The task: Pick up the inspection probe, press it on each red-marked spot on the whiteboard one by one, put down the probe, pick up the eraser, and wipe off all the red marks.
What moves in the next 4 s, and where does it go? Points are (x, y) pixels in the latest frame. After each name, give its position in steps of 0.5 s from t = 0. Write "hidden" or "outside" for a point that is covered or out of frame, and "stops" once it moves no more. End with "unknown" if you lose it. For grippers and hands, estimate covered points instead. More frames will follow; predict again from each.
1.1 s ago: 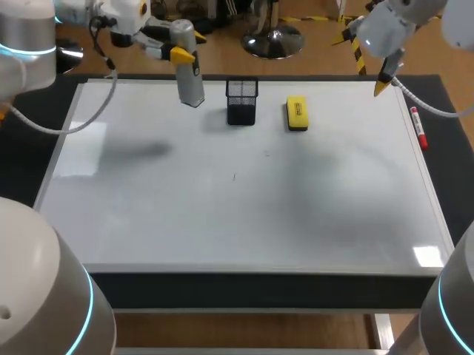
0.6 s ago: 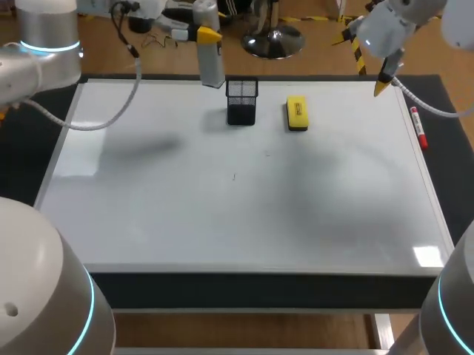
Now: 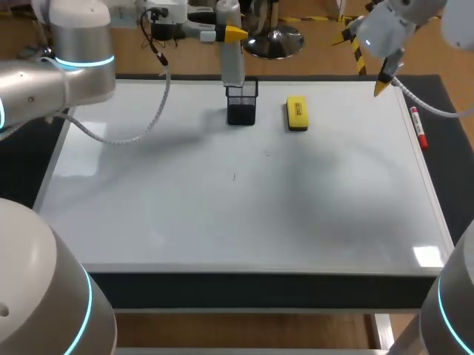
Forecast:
gray inspection probe: (231, 41) (237, 50) (238, 56) (239, 64) (240, 69) (242, 77) (241, 81) stops
robot's left gripper: (240, 23) (247, 29) (247, 34) (250, 43) (250, 47) (252, 58) (251, 63) (251, 64) (245, 61)

